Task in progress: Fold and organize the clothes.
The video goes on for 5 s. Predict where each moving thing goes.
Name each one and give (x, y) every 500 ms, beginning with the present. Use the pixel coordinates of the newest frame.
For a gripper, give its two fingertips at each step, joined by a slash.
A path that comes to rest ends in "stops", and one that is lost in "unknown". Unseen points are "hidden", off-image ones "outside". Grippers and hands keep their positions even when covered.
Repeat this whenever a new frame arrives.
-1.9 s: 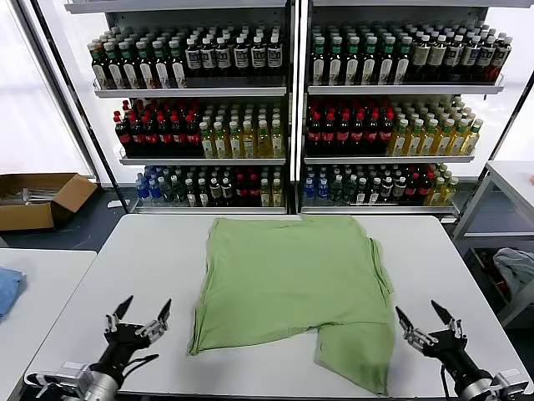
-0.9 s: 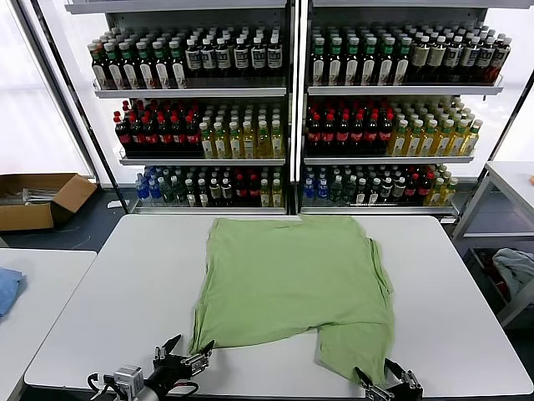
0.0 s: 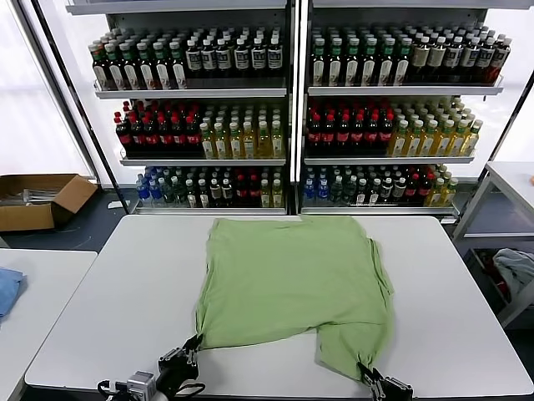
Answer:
green polo shirt: (297, 288) (292, 289) (283, 293) (282, 283) (282, 274) (283, 269) (283, 269) (284, 269) (284, 270) (278, 282) (272, 297)
robot's left gripper: (197, 342)/(200, 342) (189, 334)/(190, 335) (174, 330)/(176, 330) (171, 313)/(173, 313) (185, 283)/(186, 283) (184, 268)/(190, 268) (169, 277)/(192, 277) (175, 291)/(202, 291) (190, 299)/(201, 299) (185, 309)/(186, 309) (159, 346)/(161, 346)
robot's right gripper: (364, 366)/(362, 367) (361, 358)/(359, 359) (363, 358)/(360, 359) (365, 318)/(363, 318) (364, 272)/(363, 272) (357, 257)/(347, 258) (379, 273)/(352, 277) (375, 299)/(354, 303) (368, 304)/(364, 304) (365, 313)/(362, 313) (365, 348)/(362, 349)

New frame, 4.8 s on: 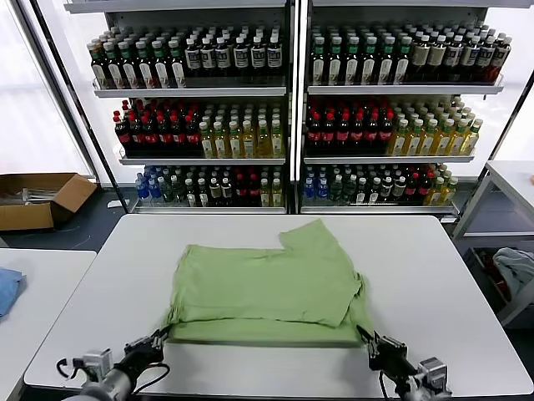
green polo shirt: (273, 292) (270, 304) (267, 316) (267, 316) (267, 316) (267, 316) (267, 316) (267, 315) (267, 315) (265, 317) (266, 331)
robot's left gripper: (167, 327)/(169, 327) (149, 355)/(158, 355) (134, 323)/(163, 327) (156, 284)/(184, 291) (175, 262)/(199, 268) (176, 261)/(200, 266) (180, 267)/(198, 272) (187, 268)/(191, 269) (185, 260)/(187, 260) (178, 261)/(180, 262) (171, 293)/(173, 294)
robot's right gripper: (365, 332)/(362, 333) (372, 345)/(359, 348) (385, 289)/(356, 297) (360, 247)/(335, 256) (345, 237)/(322, 246) (334, 243)/(313, 251) (323, 248)/(311, 253) (317, 246)/(315, 246) (323, 235)/(321, 235) (333, 249)/(331, 249) (350, 292)/(348, 292)

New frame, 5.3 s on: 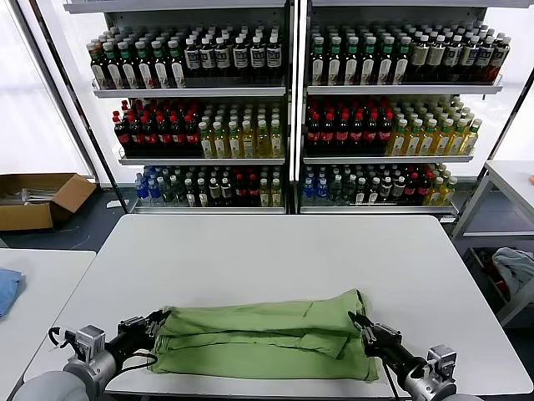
green polo shirt: (267, 340) (268, 340) (269, 340) (269, 340) (269, 340) (234, 334) (192, 327) (149, 321) (164, 323) (164, 327) (165, 328)
robot's left gripper: (165, 310)/(168, 311) (137, 313)/(160, 318) (134, 328)/(170, 326) (144, 341)/(176, 335) (163, 342)/(174, 340) (145, 329)/(147, 328) (38, 291)/(41, 291) (58, 259)/(61, 259) (136, 282)/(138, 281) (191, 310)/(195, 311) (196, 317)/(220, 320)
robot's right gripper: (358, 312)/(354, 313) (420, 291)/(396, 293) (473, 294)/(437, 292) (485, 296)/(448, 293) (486, 295)/(449, 292) (486, 291)/(449, 288) (485, 287)/(448, 284) (492, 288)/(454, 285) stops

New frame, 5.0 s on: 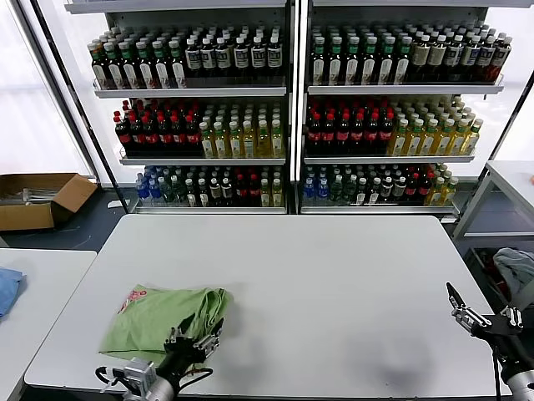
green polo shirt: (165, 328) (166, 328) (167, 328) (170, 328) (173, 328) (117, 323) (46, 317) (65, 317) (135, 329) (199, 324) (204, 323)
robot's left gripper: (196, 317)/(220, 320) (129, 290)/(165, 291) (105, 305)/(139, 302) (121, 320)/(151, 315) (132, 322)/(142, 320) (105, 318)/(107, 318) outside (20, 291)/(24, 291) (165, 312)/(168, 311) (233, 313)/(244, 311) (226, 299)/(253, 295)
robot's right gripper: (492, 290)/(453, 286) (488, 290)/(451, 287) (487, 291)/(450, 287) (490, 291)/(452, 288) (490, 290)/(452, 286) (490, 289)/(453, 285) (488, 287)/(451, 283) (491, 291)/(454, 286) (490, 295)/(453, 290) (460, 292)/(424, 291) (362, 297)/(334, 300)

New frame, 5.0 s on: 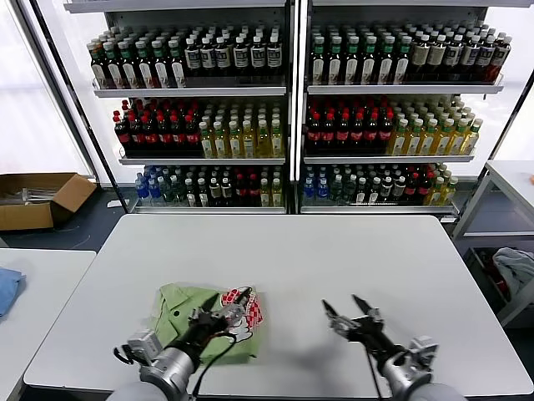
green polo shirt: (204, 323) (209, 324) (213, 326) (217, 327) (273, 320) (283, 320) stops
robot's left gripper: (226, 299)/(253, 295) (184, 283)/(215, 277) (173, 288)/(204, 281) (156, 282)/(188, 275) (156, 283)/(188, 275) (155, 285)/(187, 277) (157, 289)/(189, 281) (159, 291)/(191, 282) (157, 291)/(189, 282) (154, 288)/(186, 280) (133, 276)/(169, 270)
robot's right gripper: (362, 297)/(334, 300) (277, 318)/(250, 326) (247, 326)/(234, 330) (257, 324)/(254, 325) (313, 320)/(311, 321) (358, 301)/(338, 308) (335, 292)/(305, 302) (324, 302)/(294, 313) (304, 299)/(275, 313) (305, 285)/(276, 300) (373, 257)/(338, 265)

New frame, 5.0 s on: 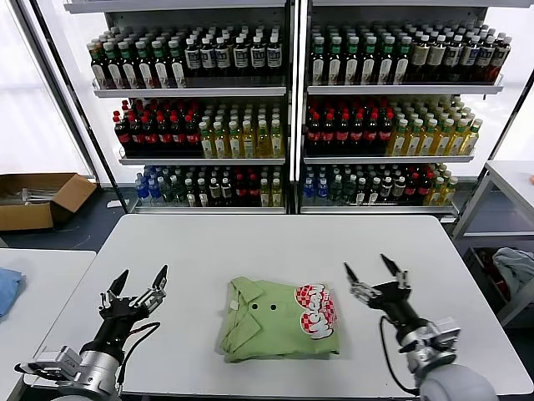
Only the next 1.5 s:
robot's left gripper: (133, 276)/(169, 270) (114, 266)/(151, 264) (106, 264)/(143, 263) (97, 263)/(135, 264)
robot's right gripper: (373, 257)/(338, 265) (459, 270)/(421, 270) (493, 284)/(452, 279) (522, 299)/(479, 291)

